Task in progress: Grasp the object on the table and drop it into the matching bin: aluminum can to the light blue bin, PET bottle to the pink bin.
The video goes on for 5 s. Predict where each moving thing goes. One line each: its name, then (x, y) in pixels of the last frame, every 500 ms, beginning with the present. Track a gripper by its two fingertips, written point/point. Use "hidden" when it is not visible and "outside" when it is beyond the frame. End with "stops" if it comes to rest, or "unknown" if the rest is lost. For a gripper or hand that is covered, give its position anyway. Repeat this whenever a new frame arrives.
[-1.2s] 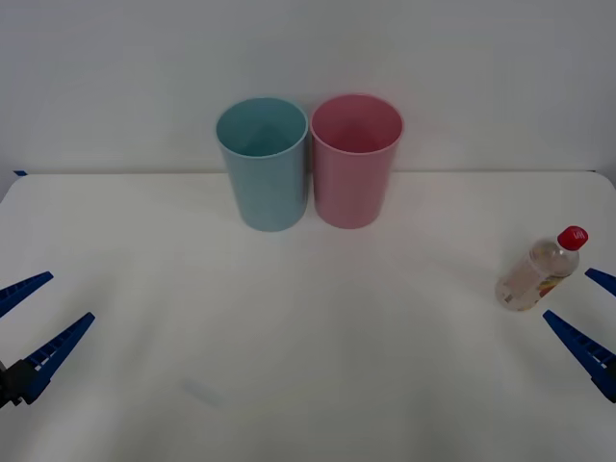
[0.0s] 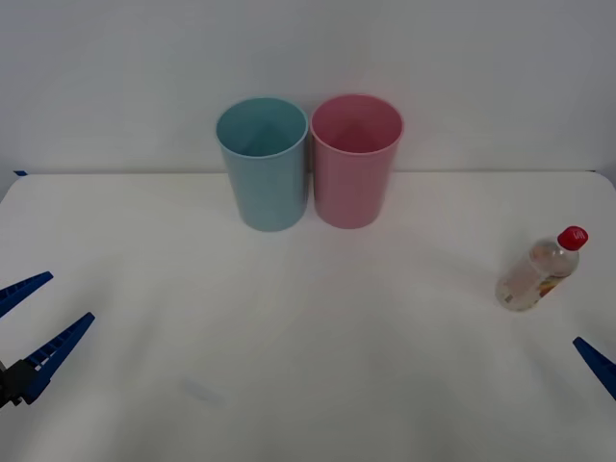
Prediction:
PET bottle with red cap: (540, 270) (540, 270) (540, 270) (540, 270) (540, 270) (540, 270) (539, 270) (537, 268) (536, 266) (534, 258) (536, 224)
robot's right gripper: (583, 341)/outside (590, 350)/outside (573, 342)/outside (551, 331)/(607, 319) (527, 309)/(580, 300) (512, 286)/(565, 279) (501, 271)/(556, 266) (507, 269)/(544, 265) (518, 266)/(531, 264) (515, 256)/(529, 254) (514, 224)/(528, 221)

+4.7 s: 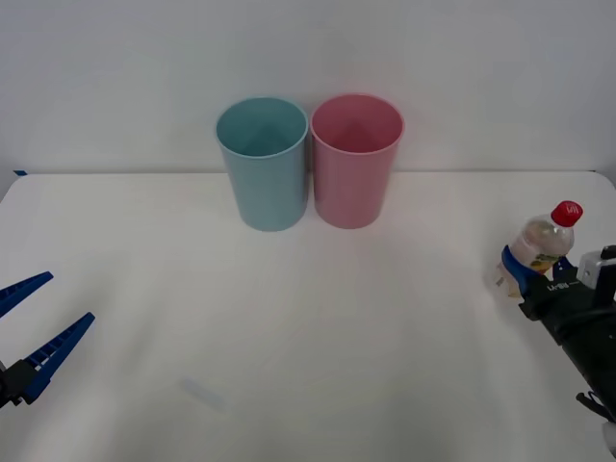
PET bottle with red cap: (534, 251) (536, 210) (541, 160) (532, 98) (465, 61) (417, 52) (373, 47) (352, 152) (360, 164) stops
robot's right gripper: (516, 248)/(529, 246) (512, 209)/(524, 206) (513, 160)/(523, 158) (502, 104)/(513, 100) (440, 67)/(450, 63) (378, 51)/(388, 47) (349, 55)/(359, 52) (335, 60)/(371, 49) (333, 59)/(376, 46) (370, 70)/(413, 54) (438, 126)/(482, 102)

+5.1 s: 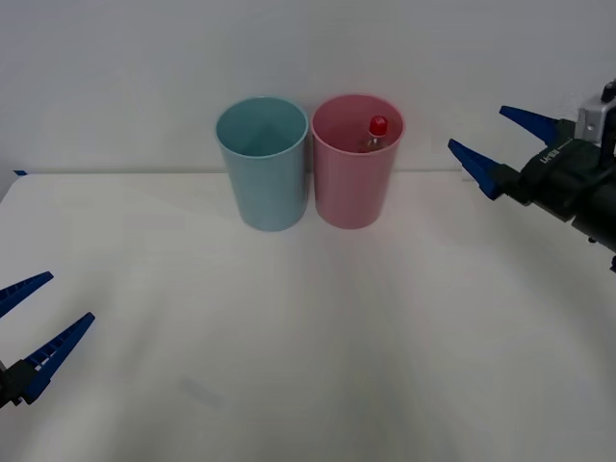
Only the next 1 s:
robot's right gripper: (455, 143)/(502, 114) (498, 203)/(544, 170) (528, 268)/(572, 231)

